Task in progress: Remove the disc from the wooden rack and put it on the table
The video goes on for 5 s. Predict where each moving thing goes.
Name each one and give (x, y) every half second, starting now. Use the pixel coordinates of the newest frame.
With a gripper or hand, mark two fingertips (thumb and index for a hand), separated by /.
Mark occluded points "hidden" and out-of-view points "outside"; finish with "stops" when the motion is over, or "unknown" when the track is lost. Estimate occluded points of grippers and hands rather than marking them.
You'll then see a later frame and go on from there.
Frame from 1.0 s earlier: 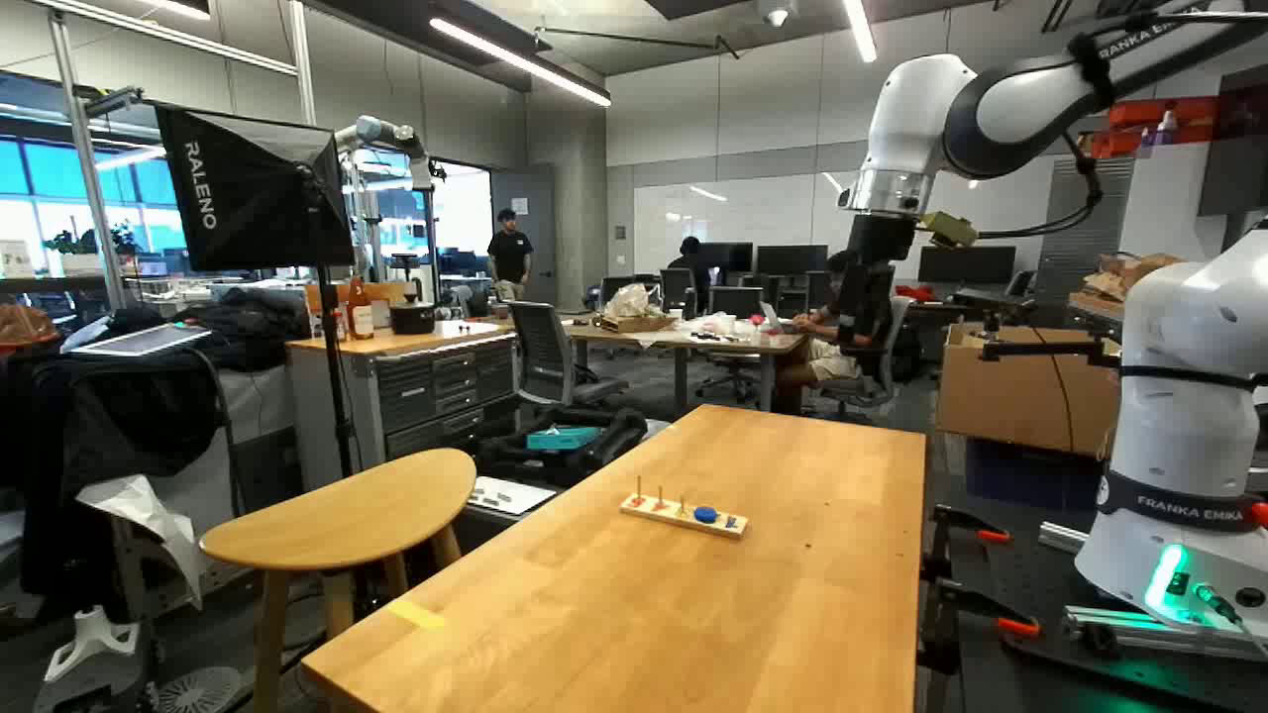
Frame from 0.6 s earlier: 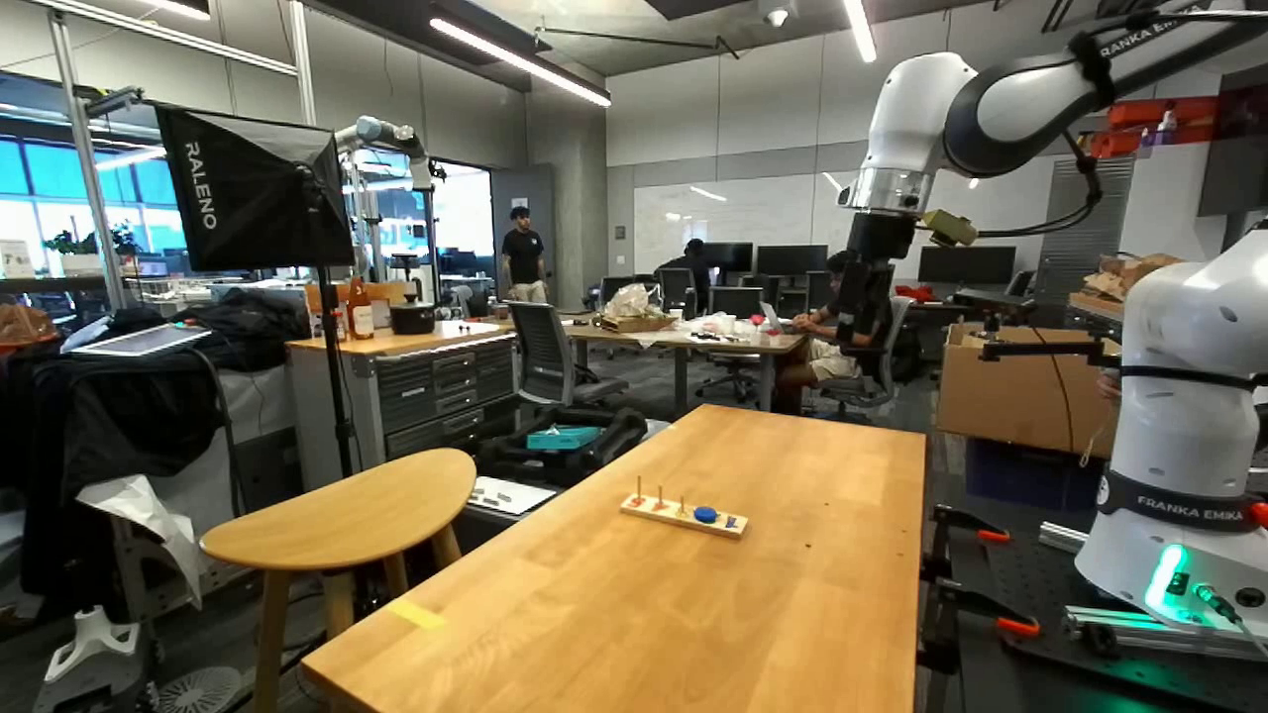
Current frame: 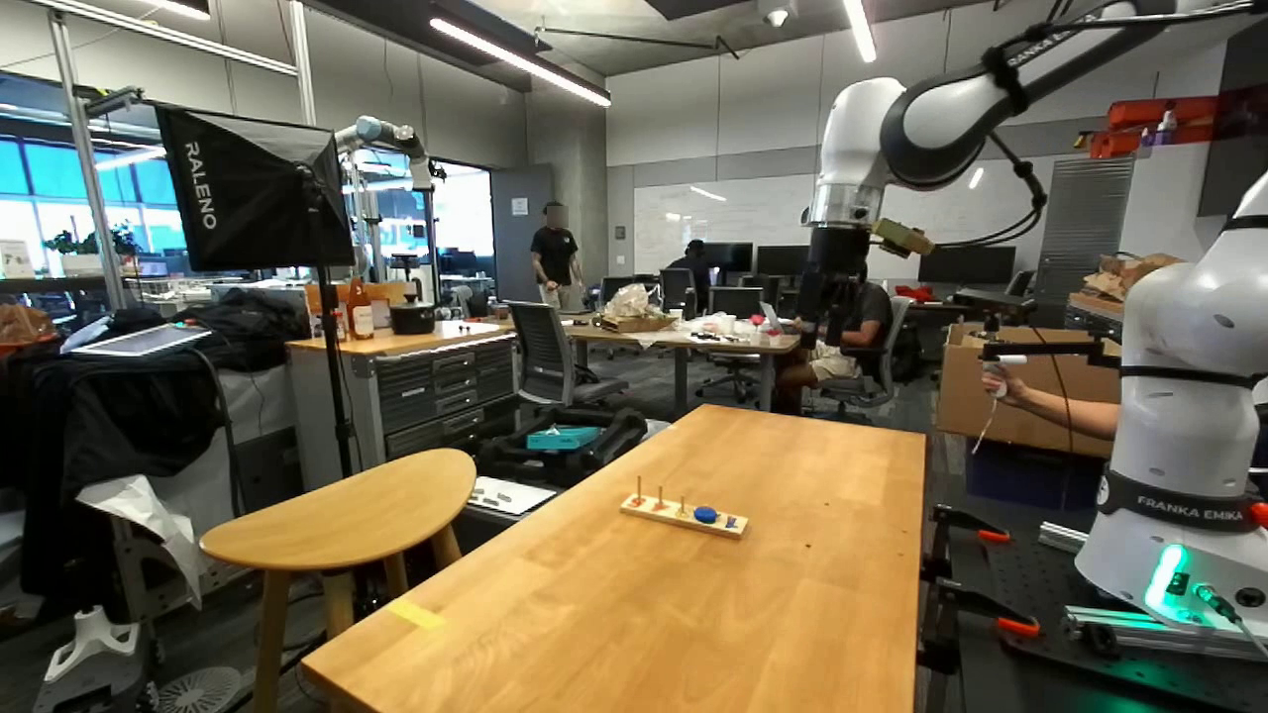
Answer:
human hand: (993, 366)/(981, 376) (966, 391)/(952, 400) (977, 366)/(965, 374) (993, 355)/(981, 363) (978, 355)/(966, 364) (970, 355)/(956, 365) (960, 357)/(947, 367) (957, 358)/(945, 368) (964, 354)/(952, 364) stops
gripper: (830, 345)/(807, 349) (764, 391)/(733, 396) (738, 443)/(706, 456) (733, 443)/(701, 456) (738, 475)/(706, 490) (746, 503)/(713, 520) (736, 499)/(701, 514) (724, 505)/(692, 518) (706, 509)/(691, 516) (722, 503)/(688, 518) (727, 510)/(691, 528)

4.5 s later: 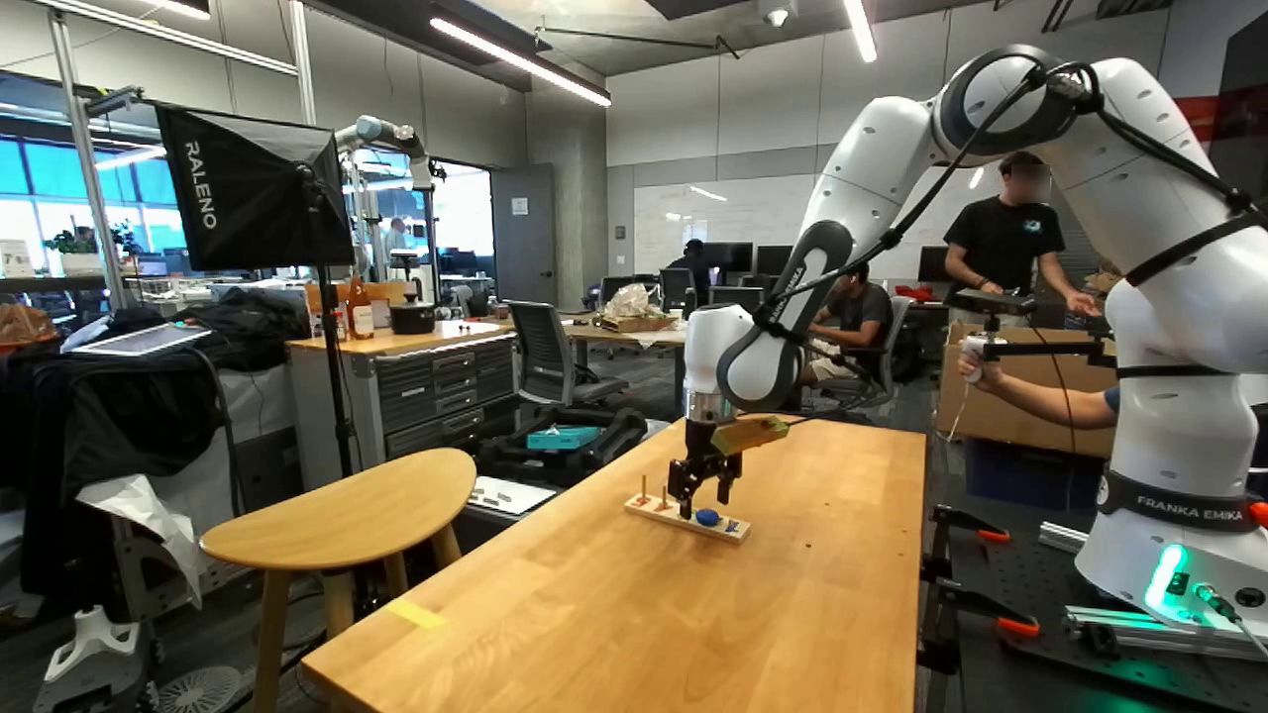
blue disc: (707, 517) (705, 516) (703, 516) (701, 515) (700, 515) (699, 515) (699, 515) (699, 513) (692, 497) (708, 458) (742, 475)
human hand: (971, 353)/(959, 362) (969, 350)/(957, 360) (968, 347)/(955, 357) (967, 345)/(953, 355) (962, 345)/(948, 355) (958, 352)/(944, 362) (957, 356)/(943, 366) (961, 351)/(949, 361) (992, 331)/(980, 340) (1000, 369)/(986, 377) (1016, 350)/(1002, 359)
gripper: (721, 503)/(688, 517) (727, 510)/(691, 528) (728, 514)/(697, 531) (718, 515)/(696, 526) (723, 504)/(686, 522) (716, 497)/(680, 513) (719, 502)/(684, 517) (708, 510)/(691, 517) (704, 501)/(687, 508) (715, 457)/(697, 461) (751, 462)/(729, 468)

